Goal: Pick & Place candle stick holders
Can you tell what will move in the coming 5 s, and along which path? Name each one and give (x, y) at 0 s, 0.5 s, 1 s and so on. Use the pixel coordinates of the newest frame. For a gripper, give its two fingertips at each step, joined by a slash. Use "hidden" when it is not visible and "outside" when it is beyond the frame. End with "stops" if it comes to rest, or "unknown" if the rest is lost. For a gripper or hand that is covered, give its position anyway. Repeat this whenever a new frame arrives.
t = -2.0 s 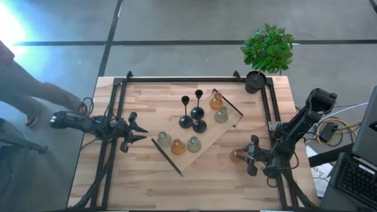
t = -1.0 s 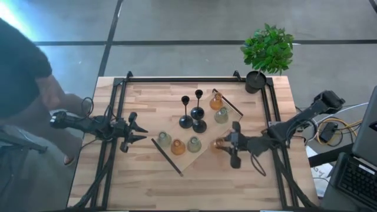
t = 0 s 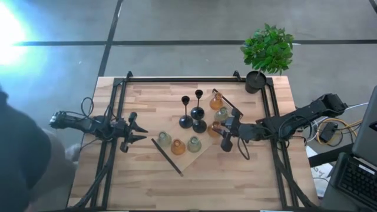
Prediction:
robot's right gripper: (212, 128)/(214, 124) (213, 126)/(215, 122) (213, 126)/(215, 122) (214, 126)/(215, 122) (214, 126)/(217, 120) (213, 127)/(217, 119) (211, 125)/(215, 117) (215, 117)/(219, 108) (243, 112)/(243, 112) (233, 120)/(233, 120) (229, 116)/(229, 116)

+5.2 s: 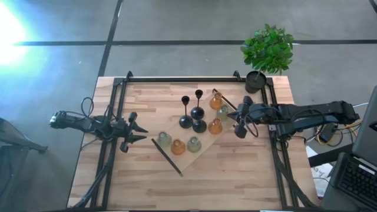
robot's right gripper: (227, 116)/(227, 116) (224, 117)/(224, 117) (239, 112)/(239, 112) (260, 125)/(260, 125) (257, 123)/(257, 123) (247, 121)/(247, 121) (239, 121)/(239, 121) (239, 124)/(239, 124) stops

